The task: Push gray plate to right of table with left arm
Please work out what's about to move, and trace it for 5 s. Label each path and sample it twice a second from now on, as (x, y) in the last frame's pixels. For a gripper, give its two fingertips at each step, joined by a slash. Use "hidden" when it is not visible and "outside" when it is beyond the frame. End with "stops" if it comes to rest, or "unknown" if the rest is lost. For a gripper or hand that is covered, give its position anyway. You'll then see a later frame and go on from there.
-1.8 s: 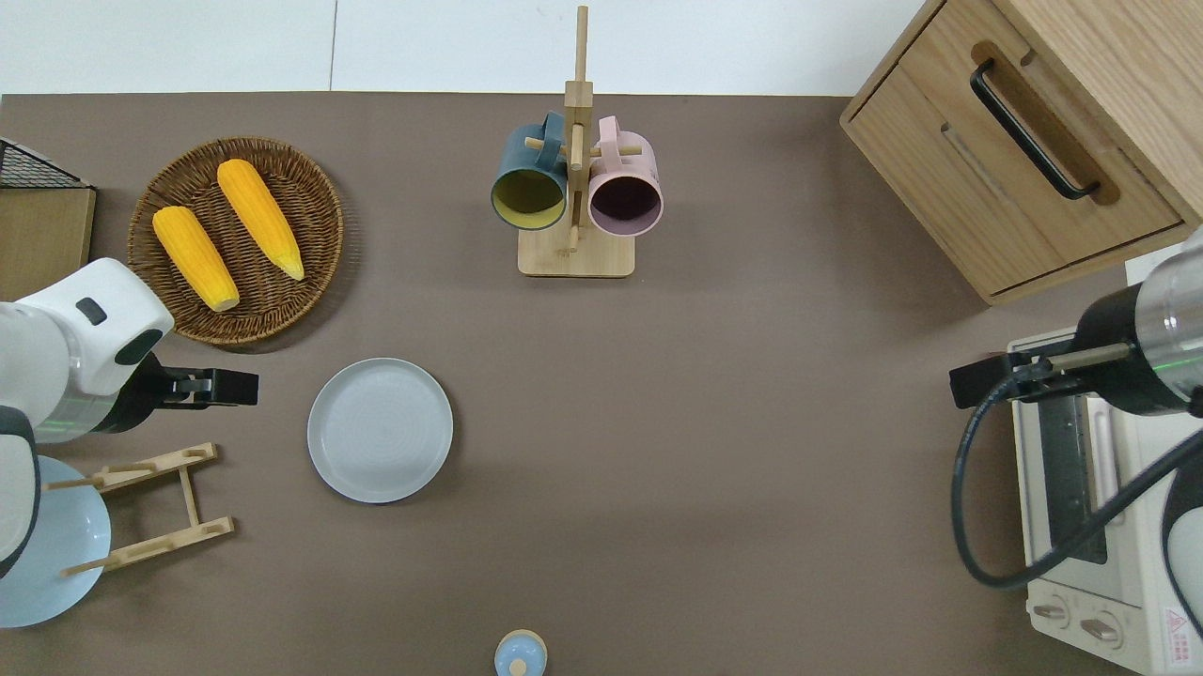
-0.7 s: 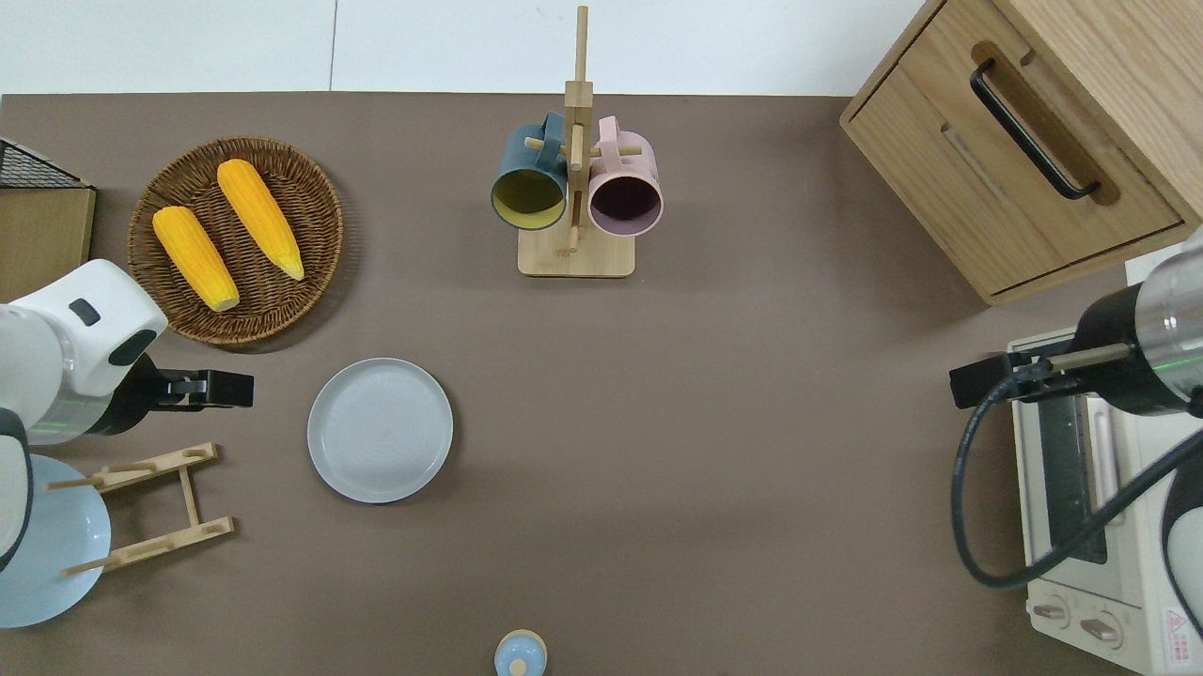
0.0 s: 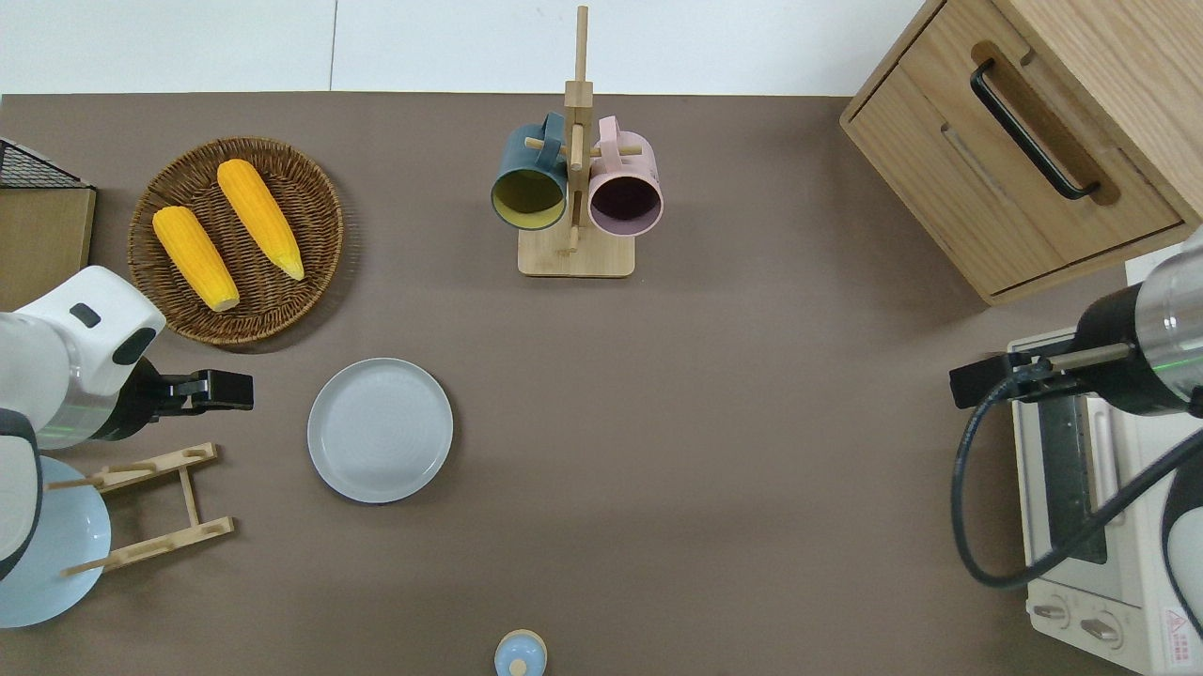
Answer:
gray plate: (380, 430) (380, 430) (380, 430) (380, 430) (380, 430) (380, 430) (380, 430) (380, 430) (378, 436) (371, 446) (402, 443)
robot's left gripper: (247, 401)/(160, 414) (264, 409)/(182, 424) (267, 417)/(189, 433) (284, 428)/(210, 445) (306, 439)/(237, 458) (323, 451)/(256, 469) (334, 452)/(268, 468) (341, 454)/(276, 469) (325, 455)/(292, 464) (310, 457)/(305, 458) (319, 457)/(317, 458)

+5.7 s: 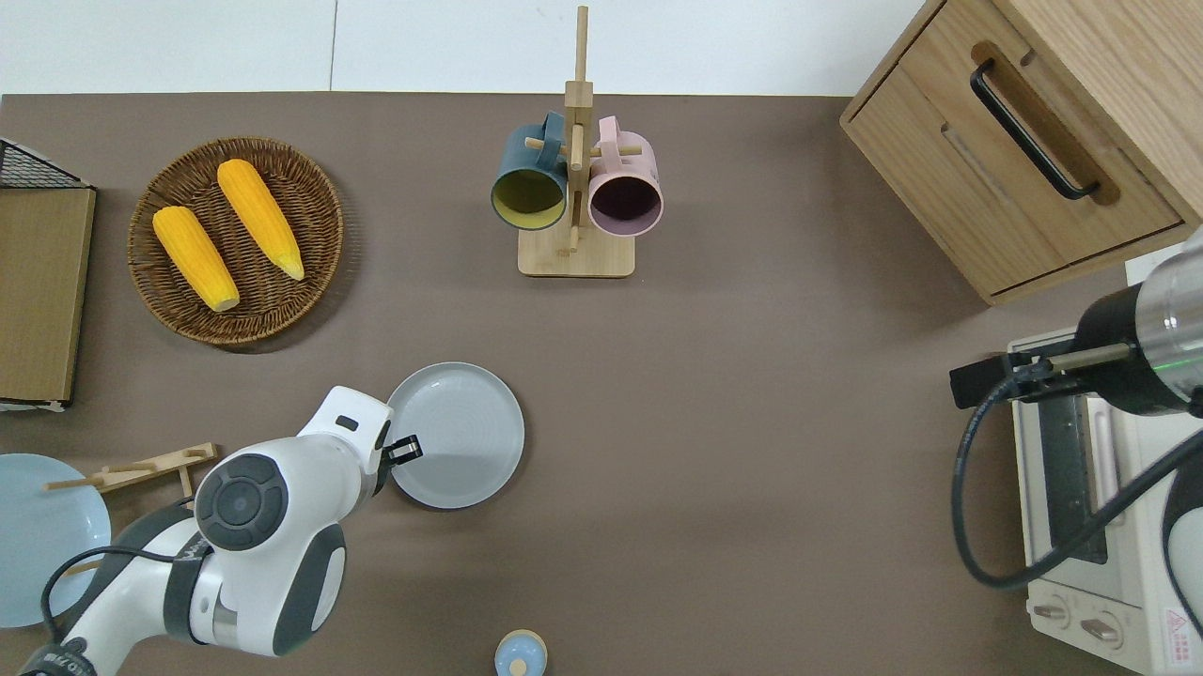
gray plate: (453, 436) (511, 427) (574, 420) (630, 415) (678, 416) (720, 419) (750, 424) (780, 430) stops
robot's left gripper: (391, 458)/(389, 459) (450, 454)/(448, 455) (519, 449)/(517, 450) (572, 445)/(569, 446) (617, 445)/(615, 447) (671, 459)/(669, 461) (698, 465)/(696, 467) (724, 461)/(721, 463) (729, 454)/(713, 463) (731, 425)/(683, 456) (703, 406)/(644, 447)

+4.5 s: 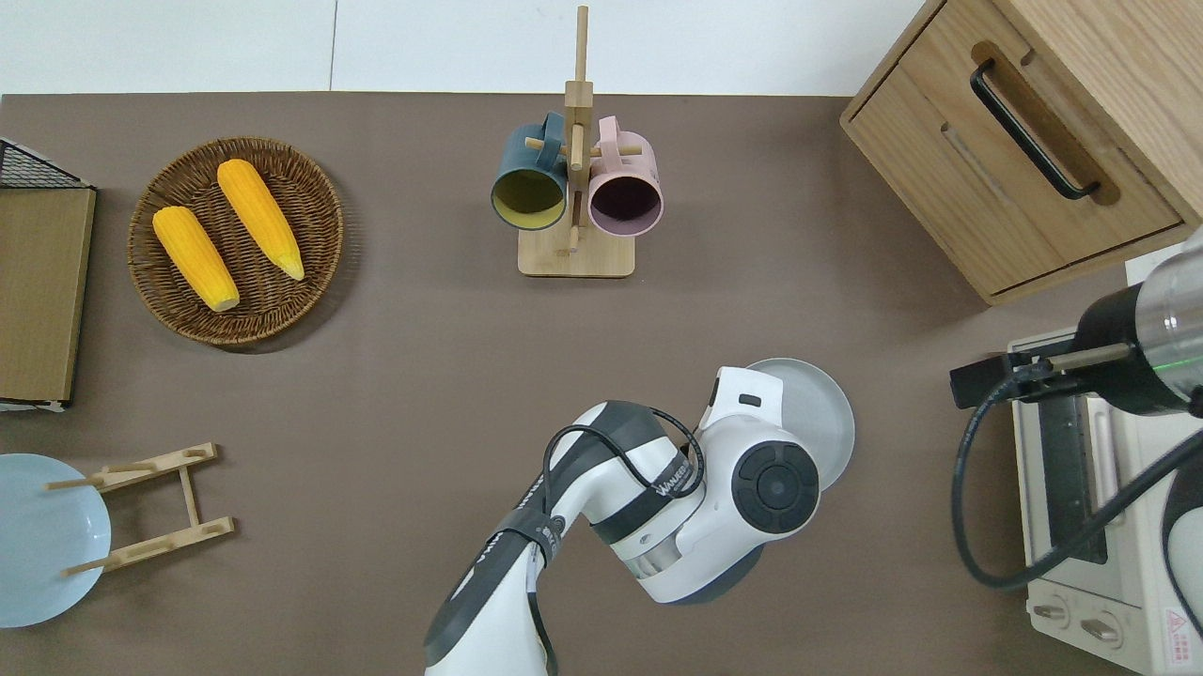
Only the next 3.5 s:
robot's left gripper: (730, 422)/(681, 455) (698, 403)/(639, 444) (622, 378)/(553, 416) (514, 353)/(425, 383) (363, 368)/(254, 385) (194, 417)/(68, 425) (140, 422)/(29, 427) (176, 426)/(73, 429)

